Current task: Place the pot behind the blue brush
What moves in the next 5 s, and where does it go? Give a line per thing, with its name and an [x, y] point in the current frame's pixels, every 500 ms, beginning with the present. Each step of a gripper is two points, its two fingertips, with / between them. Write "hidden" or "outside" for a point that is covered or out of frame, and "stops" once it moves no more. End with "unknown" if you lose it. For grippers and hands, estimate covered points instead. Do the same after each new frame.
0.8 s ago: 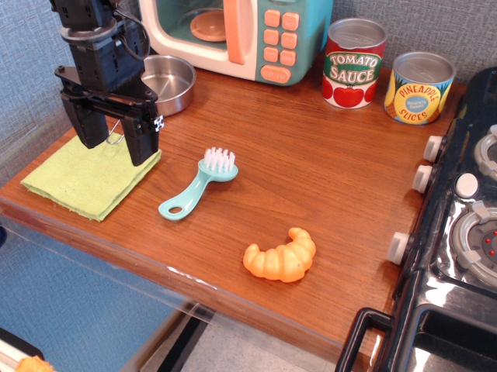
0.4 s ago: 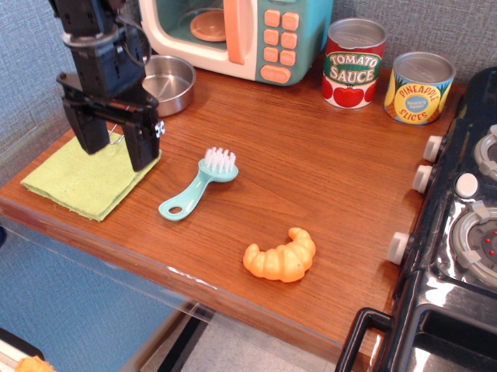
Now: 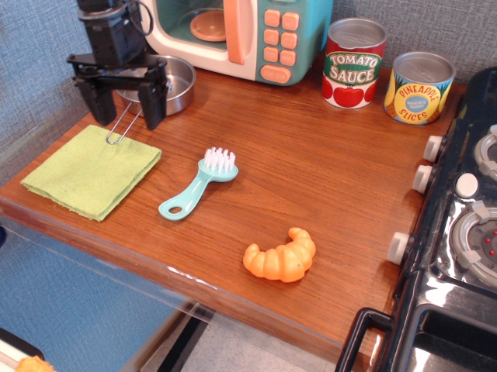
small steel pot with wire handle: [153, 88] [153, 87] [153, 87] [156, 86] [154, 87] [149, 83] [169, 60] [249, 96] [269, 116] stops
black robot gripper: [106, 123]/[153, 127] [149, 77]/[195, 82] [182, 89]/[223, 98] [180, 96]/[208, 104] [178, 97]/[196, 104] [182, 84]/[195, 92] [210, 59]/[222, 65] [289, 109]/[300, 115] [298, 132]/[309, 138] [294, 137]/[304, 144] [287, 128]/[304, 138]

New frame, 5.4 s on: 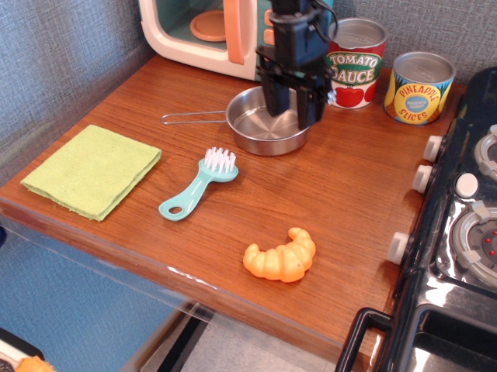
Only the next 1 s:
black robot gripper: [276, 115]/[307, 128] [200, 72]/[247, 79] [157, 60]/[203, 67]

